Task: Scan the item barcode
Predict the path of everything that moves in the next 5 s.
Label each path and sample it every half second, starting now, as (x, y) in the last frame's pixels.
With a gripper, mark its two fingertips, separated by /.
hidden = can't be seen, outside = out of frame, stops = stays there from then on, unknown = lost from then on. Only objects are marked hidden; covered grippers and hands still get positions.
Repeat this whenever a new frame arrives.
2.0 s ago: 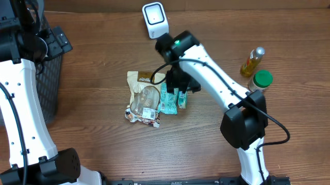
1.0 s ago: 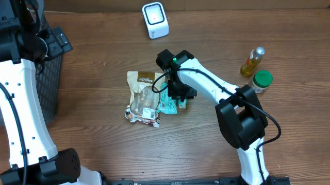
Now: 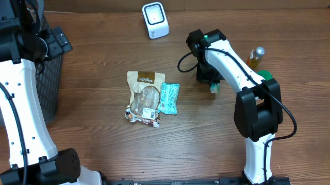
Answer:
small teal tissue pack: (214, 84) (210, 85) (206, 86) (202, 87) stops
robot's right gripper: (215, 83)/(216, 83) (214, 87)/(218, 87) (204, 89)/(218, 89) (191, 94)/(205, 95) (207, 81)/(218, 85) (202, 76)/(222, 85) (208, 72)/(228, 82) (201, 82)/(216, 89) (204, 85)/(212, 90) (205, 87)/(212, 91) (206, 85)/(211, 88)

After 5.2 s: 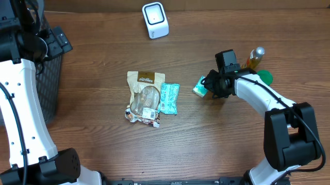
small teal tissue pack: (203, 86) (203, 86) (203, 87) (203, 88) (202, 89) (200, 91) (209, 92) (213, 93) (204, 106) (198, 114) (197, 124)
robot's right gripper: (206, 85)/(211, 88) (206, 87)/(210, 89) (206, 87)/(209, 89) (208, 89)/(208, 89) (206, 87)/(206, 87) (205, 89)/(205, 89) (217, 91)/(217, 91) (219, 91)/(219, 91) (216, 102)/(216, 102) (205, 111)/(205, 111) (204, 108)/(204, 108)

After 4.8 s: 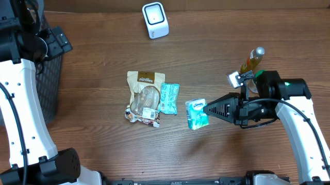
small teal tissue pack: (197, 114) (197, 138) (197, 138) hidden hidden hidden (196, 118) (193, 118) (188, 117) stops
robot's right gripper: (205, 110)/(205, 109) (206, 101)/(206, 101) (201, 119)/(206, 120) (199, 149)/(199, 149) (196, 145)/(196, 145) (198, 124)/(199, 124) (217, 110)/(218, 111) (208, 125)/(209, 126) (188, 136)/(189, 137) (195, 110)/(202, 109) (192, 113)/(198, 111)

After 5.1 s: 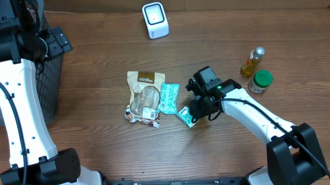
small teal tissue pack: (188, 117) (187, 117) (188, 117) (189, 115) (192, 109) (192, 105) (193, 106) (196, 99) (200, 84) (203, 70) (195, 41)
robot's right gripper: (191, 113)/(197, 111) (191, 118)/(196, 115) (193, 117)/(194, 117) (197, 117)/(197, 117) (196, 111)/(196, 111) (197, 107)/(197, 107) (199, 109)/(199, 109) (199, 107)/(199, 107) (200, 106)/(200, 106) (210, 88)/(210, 88) (207, 37)/(207, 37)

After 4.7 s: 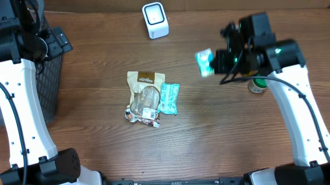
small teal tissue pack: (205, 63) (186, 22) hidden hidden hidden (153, 7) (153, 9) hidden (194, 59) (207, 74) (220, 84)
robot's right gripper: (212, 63)/(212, 63) (194, 22)/(194, 22) (176, 11)/(176, 11) (169, 6)/(169, 6) (164, 8)/(164, 8) (158, 10)/(158, 10) (159, 13)/(159, 13) (160, 10)/(160, 10) (184, 31)/(184, 31) (210, 77)/(210, 77) (230, 84)/(230, 84)

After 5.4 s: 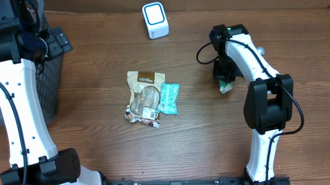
flat teal snack packet: (169, 99) (169, 99) (169, 99) (169, 99) (169, 99) (169, 99) (169, 99) (169, 99) (172, 97) (184, 92) (184, 92)
robot's right gripper: (229, 82)/(229, 82) (222, 81)/(235, 81) (194, 79)/(206, 81) (168, 88)/(182, 88) (168, 90)/(183, 90) (169, 90)/(185, 90) (169, 91)/(185, 90) (174, 89)/(182, 89) (178, 92)/(180, 92) (190, 86)/(195, 88) (190, 86)/(197, 87)

